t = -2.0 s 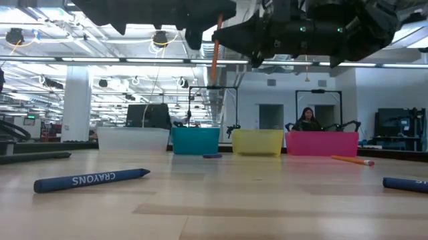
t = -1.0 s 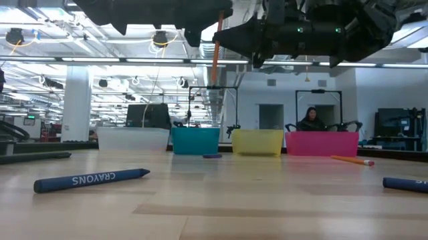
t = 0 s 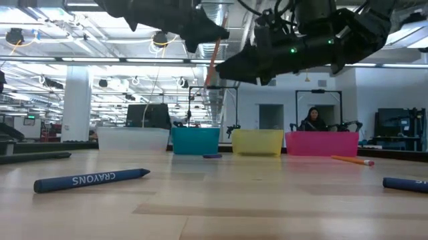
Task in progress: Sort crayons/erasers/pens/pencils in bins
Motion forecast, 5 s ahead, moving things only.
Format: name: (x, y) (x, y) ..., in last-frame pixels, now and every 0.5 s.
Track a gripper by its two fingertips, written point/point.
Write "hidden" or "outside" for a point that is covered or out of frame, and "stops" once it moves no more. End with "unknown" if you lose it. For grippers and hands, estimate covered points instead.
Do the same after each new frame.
orange pencil: (216, 49) (188, 89) (203, 109) (210, 121) hidden hidden hidden hidden hidden hidden hidden
robot's left gripper: (228, 36)/(228, 36) (201, 77)/(201, 77) (211, 107)/(212, 107) (214, 124)/(214, 124) (210, 126)/(211, 126) (207, 133)/(207, 133) (204, 132)/(207, 131) (210, 128)/(213, 127) (210, 108)/(210, 108) (196, 103)/(196, 103) (190, 135)/(190, 135)
robot's right gripper: (217, 69)/(221, 75) (237, 91)/(237, 91) (240, 91)/(240, 91) (240, 90)/(240, 90) (240, 90)/(240, 90) (241, 92)/(241, 92) (241, 93)/(241, 93) (241, 93)/(241, 93) (242, 96)/(242, 96) (248, 97)/(248, 97) (249, 95)/(249, 95)

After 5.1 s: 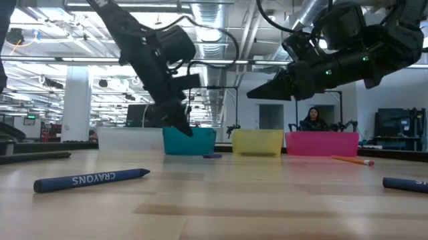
robot's left gripper: (191, 136)/(191, 136) (200, 132)/(200, 132) (206, 131)/(206, 131) (212, 121)/(212, 121) (194, 126)/(194, 126) (151, 120)/(151, 120) outside outside outside outside outside
robot's right gripper: (249, 94)/(249, 94) (249, 95)/(249, 95) (249, 96)/(249, 96) (250, 97)/(250, 97) (264, 106)/(264, 106) (267, 104)/(267, 104) (269, 108)/(269, 108) stops

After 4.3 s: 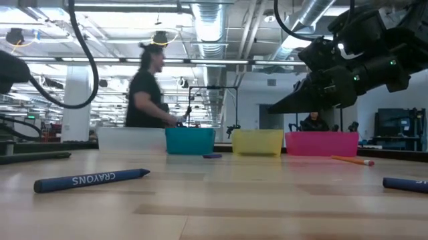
blue pen: hidden hidden hidden (34, 104) (139, 88) (206, 83) (218, 82) (230, 81) (240, 80) (241, 76) (252, 83)
robot's left gripper: outside outside outside (55, 97)/(56, 96) (163, 63)/(163, 62) (219, 54)/(218, 53) (229, 61)/(229, 60) (235, 56)/(235, 55) (235, 53)/(235, 52) (235, 48)/(235, 47) (234, 50)/(233, 42)
robot's right gripper: (270, 109)/(270, 109) (271, 110)/(271, 110) (271, 110)/(271, 110) (271, 113)/(271, 113) (273, 119)/(273, 119) (281, 106)/(281, 106) (265, 83)/(265, 87) (241, 76)/(245, 84) (232, 66)/(235, 72) (233, 70)/(233, 72) (241, 78)/(241, 79)

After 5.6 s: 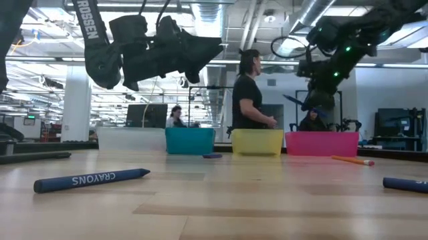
robot's left gripper: (223, 47)/(222, 42) (224, 48)/(222, 42) (224, 49)/(223, 44) (224, 49)/(222, 44) (226, 53)/(225, 50) (232, 75)/(232, 75) (230, 91)/(230, 91) (227, 105)/(227, 105) (216, 144)/(216, 144) (213, 147)/(219, 149) (208, 155)/(218, 157)
robot's right gripper: (303, 109)/(303, 108) (316, 132)/(316, 131) (318, 142)/(318, 141) (318, 141)/(317, 139) (304, 114)/(305, 114) (276, 90)/(276, 90) (280, 81)/(280, 81) (304, 98)/(304, 98) (310, 107)/(310, 107) (307, 101)/(307, 101) (308, 98)/(308, 98)

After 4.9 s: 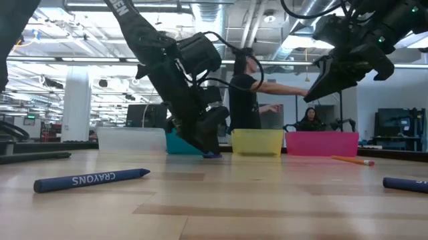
purple eraser: (212, 156) (213, 156) (207, 152) (184, 135) (157, 108) hidden hidden hidden hidden hidden hidden
robot's left gripper: (207, 152)/(217, 154) (208, 164)/(215, 166) (208, 158)/(209, 160) (191, 136)/(191, 137) (158, 101)/(159, 103) (140, 125)/(141, 126) (140, 136)/(141, 137) (140, 142)/(141, 143) (140, 137)/(142, 139) (156, 105)/(156, 105) (188, 83)/(188, 83)

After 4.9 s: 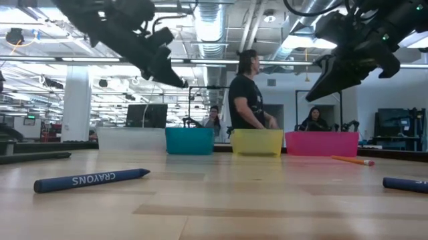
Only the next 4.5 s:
orange pencil: (352, 160) (352, 160) (352, 160) (352, 160) (352, 160) (355, 160) (356, 157) (329, 144) (304, 106) (284, 88)
robot's left gripper: (183, 88)/(183, 88) (191, 75)/(191, 75) (190, 67)/(190, 67) (197, 80)/(197, 80) (200, 88)/(200, 88) (199, 89)/(199, 89) (198, 91)/(198, 91) (199, 90)/(199, 90) (208, 79)/(208, 78) (215, 60)/(214, 54)
robot's right gripper: (310, 97)/(310, 97) (315, 83)/(315, 83) (342, 78)/(341, 78) (365, 125)/(358, 124) (385, 159)/(362, 154) (372, 164)/(356, 160) (336, 160)/(333, 159) (299, 136)/(297, 136) (273, 71)/(272, 71) (268, 50)/(268, 51)

